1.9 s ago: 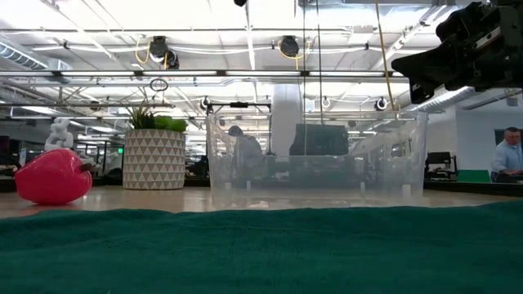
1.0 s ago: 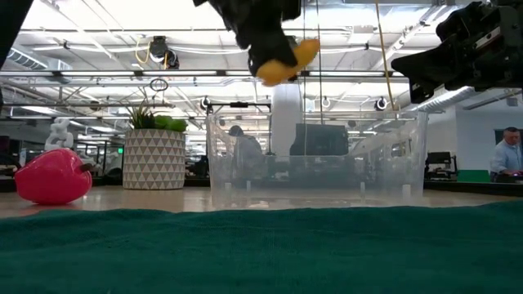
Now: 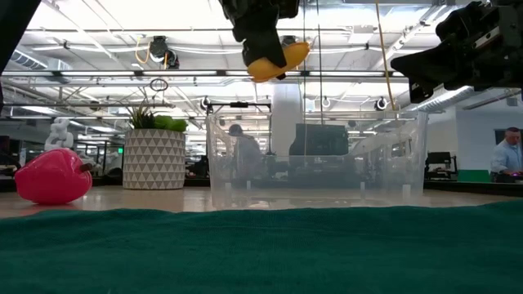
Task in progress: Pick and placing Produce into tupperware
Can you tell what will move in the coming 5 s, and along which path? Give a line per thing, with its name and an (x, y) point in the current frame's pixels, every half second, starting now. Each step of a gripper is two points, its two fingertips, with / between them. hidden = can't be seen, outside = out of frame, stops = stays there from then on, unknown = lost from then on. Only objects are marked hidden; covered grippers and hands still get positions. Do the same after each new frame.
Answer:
yellow toy hot dog: (278, 62) (282, 77) (285, 92) (288, 103) (289, 111) (292, 116) (287, 127) (281, 143) (282, 158) (282, 162) (284, 168)
robot's left gripper: (284, 77)/(285, 68) (285, 110)/(286, 103) (285, 113)/(283, 109) (295, 118)/(293, 114) (300, 126)/(297, 122) (299, 132)/(303, 127) (294, 132)/(296, 128) (288, 152)/(289, 151) (287, 168)/(286, 170) (285, 174)/(287, 175) (292, 177)/(296, 178)

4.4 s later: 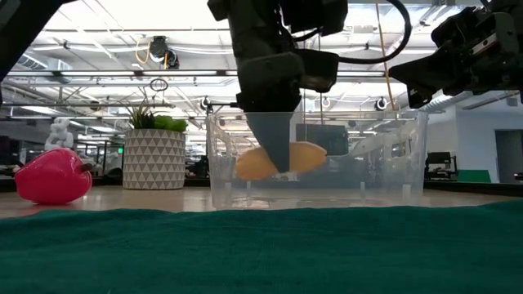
yellow toy hot dog: (281, 161) (284, 167) (287, 173) (289, 180) (288, 180) (287, 185) stops
robot's left gripper: (285, 172)/(287, 173) (292, 177)/(295, 178) (294, 186)/(298, 188) (293, 189)/(296, 191) (292, 190)/(295, 190) (289, 201)/(292, 202) (289, 203)/(293, 205) (291, 204)/(296, 206) (289, 195)/(293, 197) (288, 192)/(290, 196) (294, 165)/(298, 164)

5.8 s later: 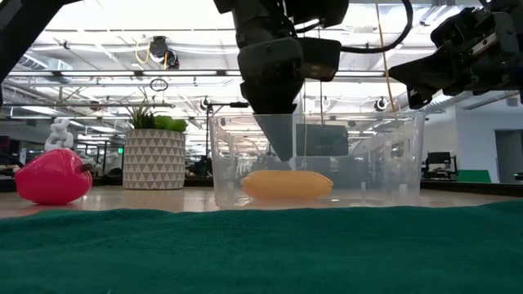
robot's left gripper: (289, 160)/(290, 158) (279, 161)/(279, 161) (281, 141)/(281, 139) (281, 141)/(281, 140) (281, 141)/(281, 140) (274, 141)/(273, 141) (264, 86)/(264, 86) (255, 81)/(255, 81) (230, 62)/(230, 62) outside outside

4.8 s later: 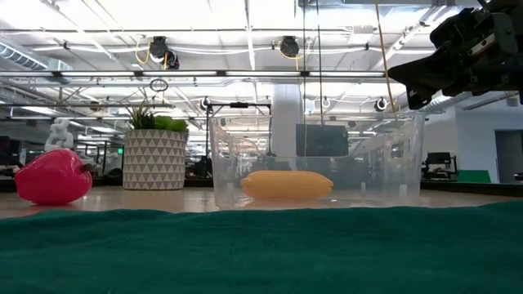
robot's left gripper: outside outside outside outside outside outside outside outside (167, 3)/(166, 1) (161, 38)/(159, 36) (156, 61)/(154, 60)

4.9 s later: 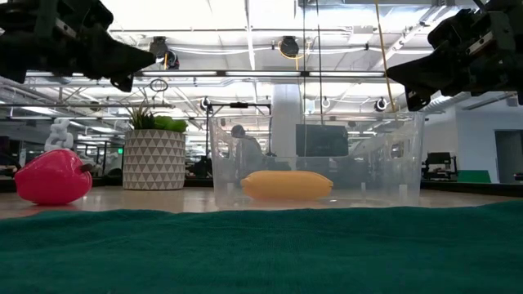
robot's left gripper: (156, 58)/(155, 57) (156, 62)/(154, 61) (157, 71)/(156, 70) (157, 71)/(156, 70) (157, 71)/(156, 70) (157, 71)/(156, 70) (157, 72)/(156, 70) (157, 73)/(156, 72) (157, 73)/(156, 72) (157, 74)/(156, 73) (156, 79)/(154, 78)
robot's right gripper: (392, 99)/(392, 99) (399, 104)/(399, 104) (440, 67)/(440, 67) (469, 57)/(469, 57) outside outside outside outside outside outside outside

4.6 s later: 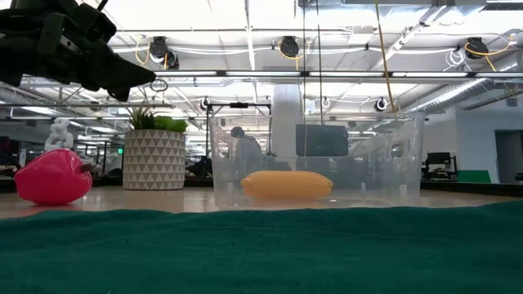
robot's left gripper: (156, 76)/(155, 75) (156, 79)/(154, 78) (155, 84)/(153, 83) (154, 84)/(153, 83) (154, 86)/(153, 85) (154, 86)/(153, 85) (154, 86)/(153, 85) (152, 92)/(151, 91) stops

